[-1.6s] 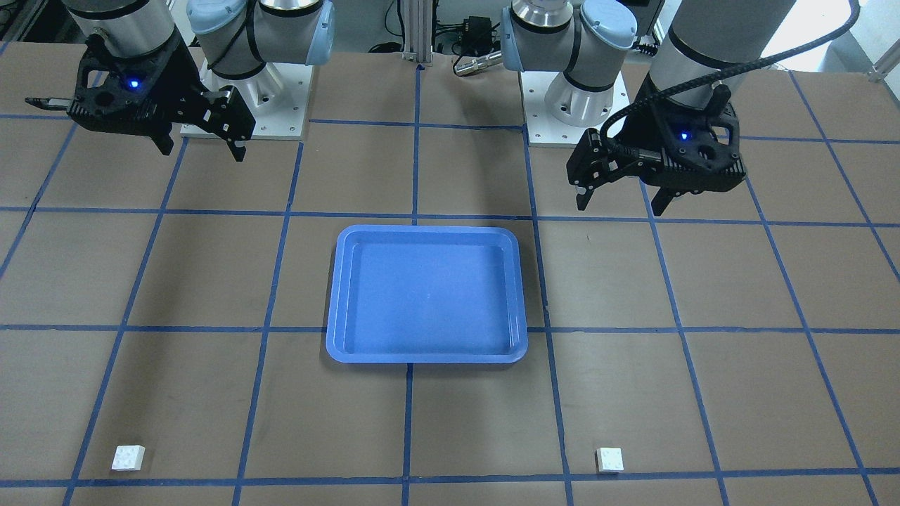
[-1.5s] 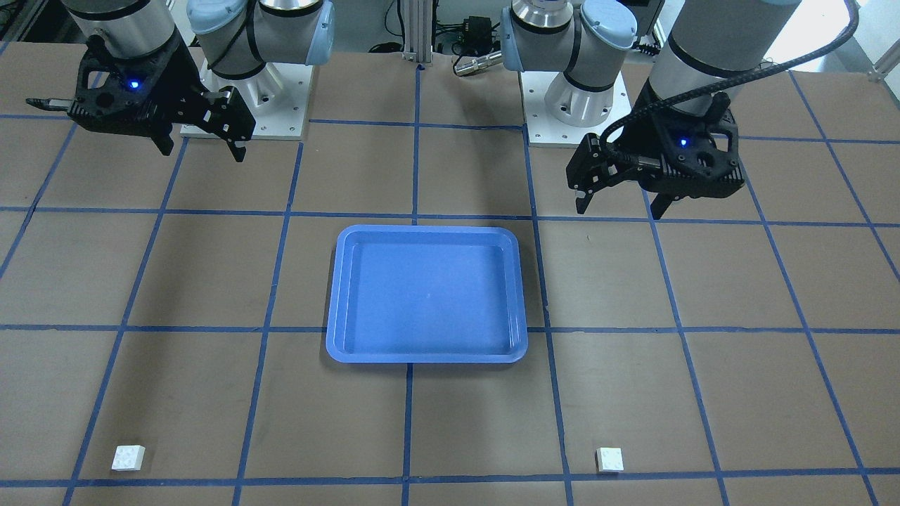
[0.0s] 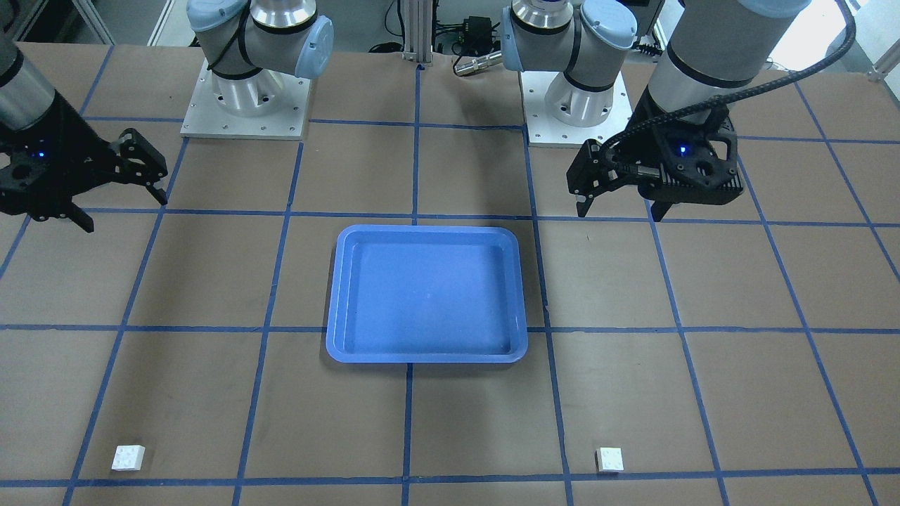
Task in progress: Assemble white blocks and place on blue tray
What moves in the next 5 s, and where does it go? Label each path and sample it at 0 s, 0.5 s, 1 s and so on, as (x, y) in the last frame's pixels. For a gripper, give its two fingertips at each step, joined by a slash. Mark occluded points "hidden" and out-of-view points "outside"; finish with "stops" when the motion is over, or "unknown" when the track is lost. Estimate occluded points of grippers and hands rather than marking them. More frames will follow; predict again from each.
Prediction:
robot's left gripper: (649, 220)/(581, 217) (653, 242)/(585, 239) (649, 302)/(582, 299) (647, 338)/(580, 335) (646, 343)/(580, 340) (645, 351)/(580, 346) (654, 412)/(590, 403) (649, 466)/(589, 456) (639, 468)/(581, 458) (625, 463)/(571, 454) (638, 463)/(585, 456)
robot's right gripper: (157, 211)/(92, 238) (147, 263)/(90, 297) (142, 292)/(89, 336) (125, 319)/(79, 371) (120, 349)/(82, 404) (112, 364)/(74, 421) (110, 368)/(72, 425) (111, 367)/(74, 424) (111, 368)/(73, 425) (115, 373)/(77, 430) (110, 395)/(75, 455)

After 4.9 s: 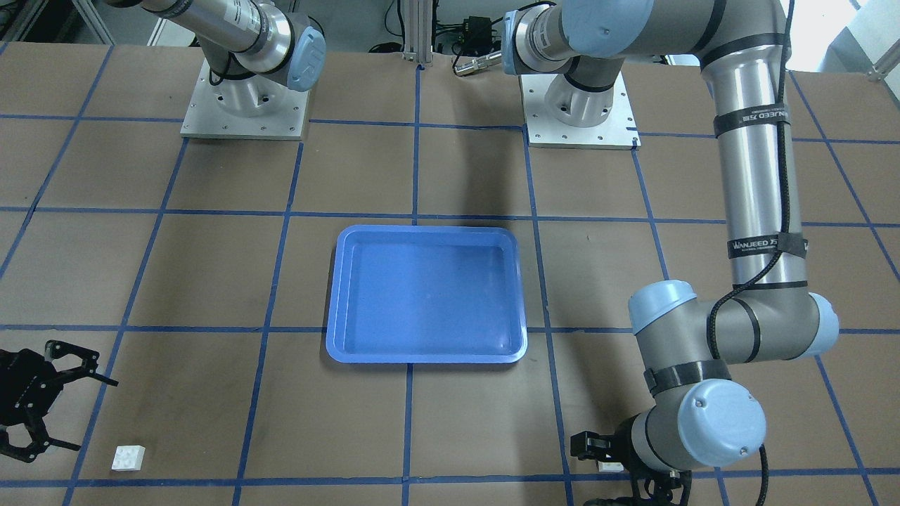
white block: (128, 458) (128, 458) (128, 458) (128, 458) (128, 457) (128, 456) (130, 455) (189, 438) (245, 417) (284, 375) (323, 336)
white block: (609, 460) (609, 460) (595, 446) (578, 431) (530, 387) (482, 344) (436, 302) (436, 301) (437, 301) (442, 299) (444, 298)
robot's left gripper: (636, 463)/(583, 456) (630, 459)/(589, 454) (621, 460)/(600, 457) (587, 429)/(566, 427) (526, 352)/(505, 351) (458, 305)/(438, 305) (442, 302)/(423, 302) (441, 299)/(423, 298) (453, 299)/(416, 297) (468, 306)/(427, 302) (459, 312)/(449, 312)
robot's right gripper: (114, 389)/(79, 447) (105, 416)/(71, 477) (118, 435)/(87, 498) (130, 432)/(106, 494) (135, 428)/(116, 482) (135, 440)/(125, 469) (134, 442)/(124, 467) (169, 428)/(159, 454) (253, 404)/(247, 429) (305, 351)/(301, 374) (337, 307)/(332, 326)

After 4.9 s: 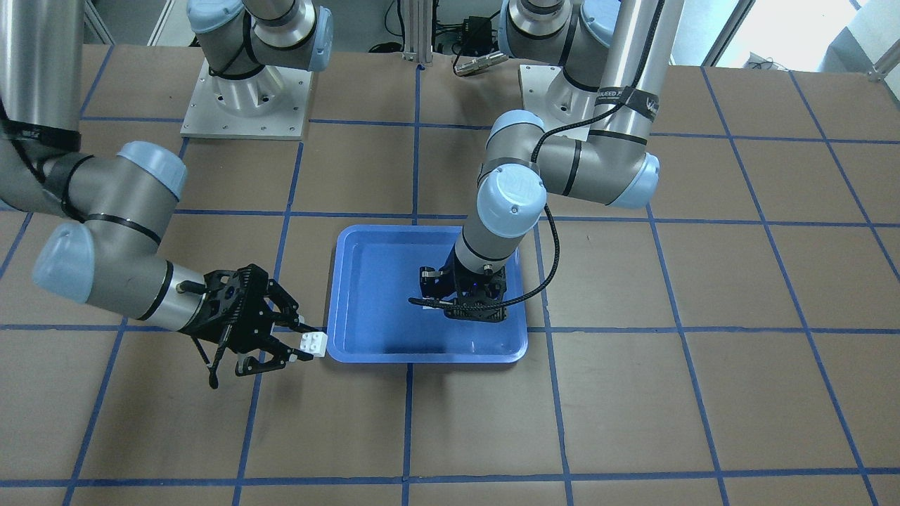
white block: (314, 343) (353, 313) (382, 293) (392, 292) (402, 291) (406, 292) stops
robot's left gripper: (463, 311)/(442, 310) (453, 307)/(452, 307) (446, 303)/(446, 303) stops
robot's right gripper: (329, 315)/(324, 335) (362, 291)/(357, 309) (384, 285)/(381, 302) (396, 286)/(394, 303) (405, 283)/(404, 300) (406, 287)/(405, 304) (407, 288)/(406, 305) (413, 286)/(411, 303) (414, 285)/(412, 303) (413, 278)/(410, 310) (411, 271)/(403, 315)

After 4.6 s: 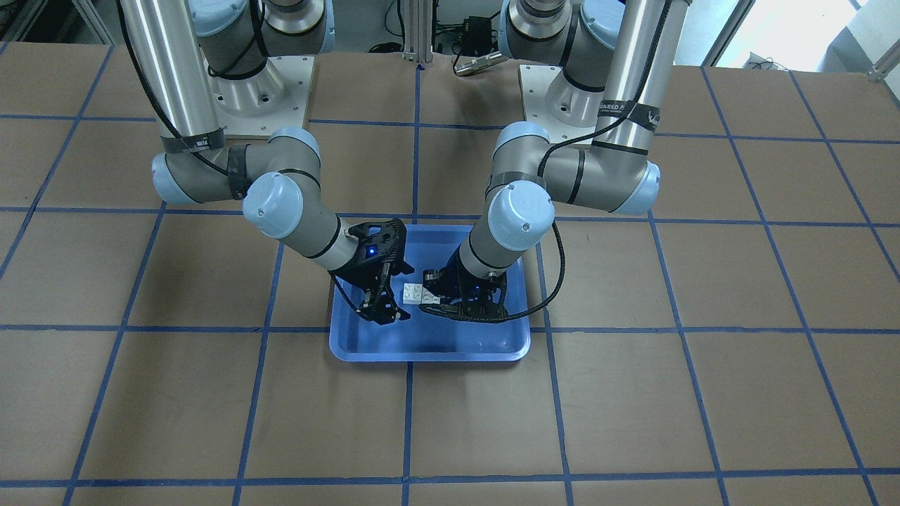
robot's left gripper: (443, 301)/(442, 301) (441, 300)/(441, 300) (441, 299)/(441, 299) (442, 298)/(442, 298) (445, 300)/(445, 300) (461, 310)/(461, 310) (494, 298)/(494, 298) (538, 267)/(537, 267) (603, 223)/(601, 223) (622, 202)/(598, 198) (647, 197)/(579, 188)
robot's right gripper: (412, 275)/(408, 312) (409, 271)/(400, 315) (379, 285)/(353, 329) (346, 296)/(301, 336) (316, 286)/(261, 312) (276, 259)/(217, 278) (257, 203)/(194, 208) (248, 171)/(183, 168) (238, 173)/(171, 168) stops

